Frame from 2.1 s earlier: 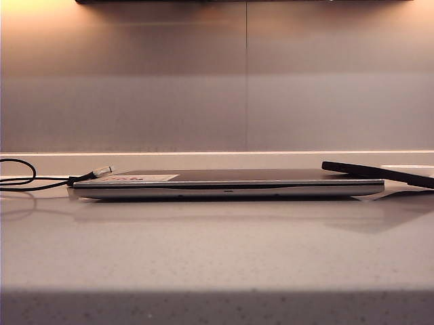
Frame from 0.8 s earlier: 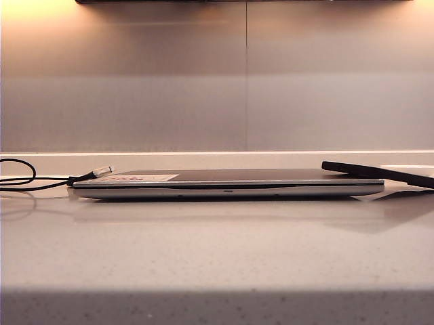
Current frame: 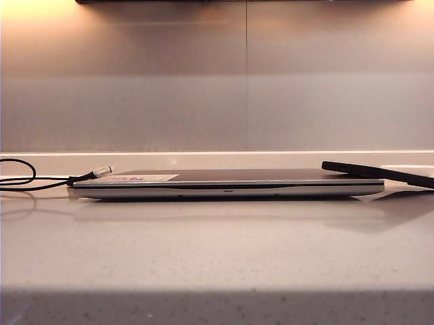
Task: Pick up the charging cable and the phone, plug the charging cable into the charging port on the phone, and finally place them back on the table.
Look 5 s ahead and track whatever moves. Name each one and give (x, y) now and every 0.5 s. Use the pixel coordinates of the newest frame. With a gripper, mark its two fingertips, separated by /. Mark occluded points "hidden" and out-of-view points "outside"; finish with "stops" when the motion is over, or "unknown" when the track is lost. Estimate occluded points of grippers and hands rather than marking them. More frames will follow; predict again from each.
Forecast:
black charging cable: (53, 183) (53, 183) (53, 183) (53, 183) (53, 183) (53, 183) (53, 183) (53, 183) (53, 183) (51, 184) (45, 147)
robot's left gripper: outside (42, 47)/(43, 46) (58, 79)/(60, 79) (67, 123)/(69, 123) (65, 160)/(78, 165) (63, 157)/(81, 168) (63, 158)/(79, 171) (60, 167)/(75, 180) (67, 181)/(82, 195) (79, 190)/(80, 191) (79, 140)/(81, 141)

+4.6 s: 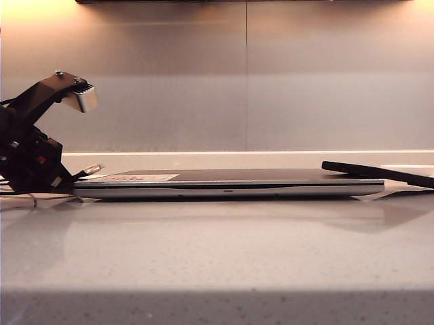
black charging cable: (50, 184) (43, 135) (38, 95) (38, 89) (37, 99) (37, 99) (37, 99) (37, 99) (37, 99) (36, 103) (36, 112)
black smartphone: (381, 174) (381, 174) (381, 174) (381, 174) (381, 174) (381, 174) (373, 169) (361, 163) (362, 143) (386, 120) (408, 132)
robot's left gripper: (79, 189)/(80, 190) (76, 117)/(78, 117) (72, 95)/(75, 95) (72, 94)/(75, 94) (71, 99)/(73, 98) (71, 99)/(73, 98) (71, 99)/(73, 98) (71, 99)/(73, 98) (71, 99)/(73, 98) (69, 104)/(72, 104) (65, 117)/(67, 117)
robot's right gripper: outside outside (416, 49)/(418, 50) (419, 92)/(422, 93) (400, 124)/outside (401, 156)/outside (379, 152)/(404, 189) (386, 166)/(390, 172) (381, 135)/(386, 140) (413, 83)/(419, 86) (427, 96)/(433, 98)

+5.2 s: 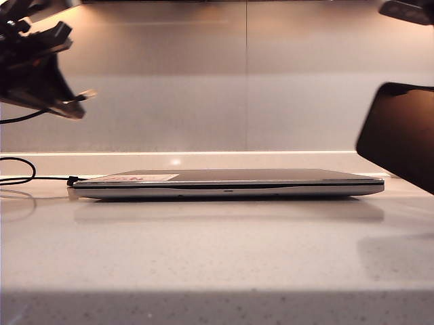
black charging cable: (39, 113) (65, 130) (73, 135) (79, 138) (84, 142) (98, 141) (103, 138) stops
black smartphone: (411, 137) (418, 158) (420, 165) (380, 126) (338, 86) (279, 83) (262, 88) (259, 85) (254, 86) (250, 86) (249, 82)
robot's left gripper: (79, 116)/(81, 116) (143, 131)/(145, 131) (148, 129)/(150, 129) (148, 130)/(150, 129) (166, 130)/(169, 129) (203, 135)/(206, 132) (217, 121)/(220, 119) (217, 121)/(220, 118) (217, 121)/(220, 118) (217, 123)/(220, 120) (218, 118)/(221, 115)
robot's right gripper: outside outside outside outside (341, 94)/(346, 98) (262, 81)/(266, 86) (249, 94)/(251, 100) (246, 87)/(248, 93) (241, 88)/(243, 94) (235, 93)/(237, 99) (232, 86)/(235, 92)

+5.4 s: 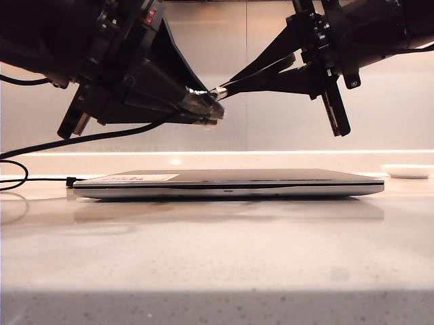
black charging cable: (104, 135) (104, 135) (104, 135) (103, 139) (102, 143) (104, 137) (104, 137) (102, 145) (100, 150) stops
black smartphone: (248, 79) (249, 79) (249, 78) (246, 75) (242, 73) (253, 80) (253, 79) (252, 82) (247, 86) (243, 89) (240, 91)
robot's left gripper: (219, 118)/(221, 115) (219, 118)/(222, 115) (219, 118)/(221, 115) (219, 118)/(221, 116) (218, 123)/(221, 120) (219, 118)/(222, 115) (219, 118)/(222, 115) (219, 118)/(222, 115) (212, 137)/(215, 134) stops
robot's right gripper: (232, 84)/(234, 90) (233, 83)/(235, 89) (234, 83)/(236, 89) (232, 81)/(234, 87) (221, 78)/(223, 84) (237, 84)/(239, 90) (238, 84)/(240, 90) (238, 84)/(241, 90) (240, 95)/(242, 101) (227, 95)/(230, 101) (224, 94)/(226, 100)

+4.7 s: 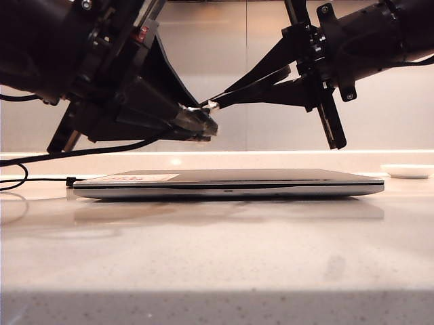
black charging cable: (100, 150) (99, 155) (101, 165) (124, 174) (185, 189) (205, 199) stops
black smartphone: (243, 89) (238, 91) (235, 97) (272, 103) (385, 107) (409, 133) (411, 168) (409, 184) stops
robot's left gripper: (213, 135)/(216, 132) (212, 139)/(214, 136) (201, 147)/(227, 121) (202, 98)/(231, 60) (192, 41)/(193, 39) (144, 69)/(146, 67) (143, 69)/(145, 67) (143, 69)/(145, 67) (126, 44)/(128, 43) (106, 47)/(108, 45) (87, 70)/(88, 69)
robot's right gripper: (227, 95)/(230, 101) (218, 93)/(221, 99) (219, 98)/(221, 104) (253, 105)/(255, 111) (377, 118)/(381, 122) (404, 140)/(409, 144) (392, 174)/(418, 192) (421, 156)/outside outside outside outside

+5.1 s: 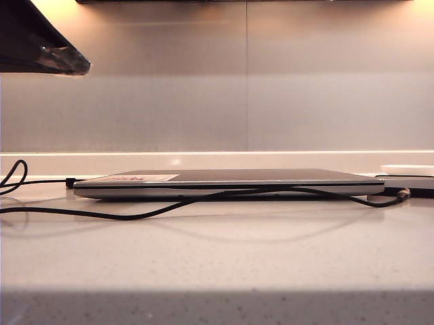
robot's left gripper: (85, 68)/(87, 67) (49, 2)/(50, 1) outside outside outside outside stops

